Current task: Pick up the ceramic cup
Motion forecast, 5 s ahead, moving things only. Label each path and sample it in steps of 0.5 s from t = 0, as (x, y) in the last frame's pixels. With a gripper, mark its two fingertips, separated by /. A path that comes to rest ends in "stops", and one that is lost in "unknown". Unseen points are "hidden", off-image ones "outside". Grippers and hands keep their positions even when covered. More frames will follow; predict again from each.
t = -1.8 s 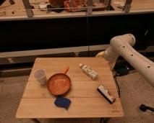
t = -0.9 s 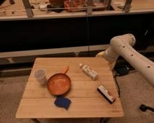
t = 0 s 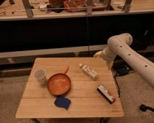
robot's right gripper: (107, 68)/(94, 57) (100, 66)/(87, 56) (93, 66)/(78, 57) (86, 65)/(72, 58) (79, 65)/(64, 58) (75, 64)/(59, 58) (71, 64)/(55, 60) (64, 66)/(48, 63) (60, 68)/(44, 66) (58, 68)/(42, 67) (57, 69)/(41, 68)

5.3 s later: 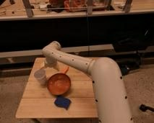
pale grey cup: (41, 77) (41, 77) (41, 76) (41, 76) (41, 76) (41, 76) (41, 76) (42, 76) (42, 76) (43, 76) (44, 75)
orange frying pan: (59, 84) (59, 83) (59, 83) (59, 83) (59, 83) (59, 83) (59, 83) (59, 82) (59, 82) (62, 82) (65, 83)
robot's right gripper: (56, 70)/(41, 70) (55, 72)/(40, 72) (55, 73)/(40, 73) (55, 73)/(40, 74) (55, 74)/(40, 74) (55, 74)/(40, 74) (55, 74)/(40, 75) (55, 74)/(40, 75) (55, 75)/(40, 75) (54, 76)/(41, 76) (50, 76)/(46, 77)

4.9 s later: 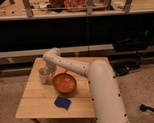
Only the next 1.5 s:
pale grey cup: (44, 75) (45, 74) (43, 70) (42, 67)
robot's right gripper: (51, 76)/(45, 77) (49, 74)/(47, 75) (48, 71)/(46, 71) (47, 68)/(46, 68)

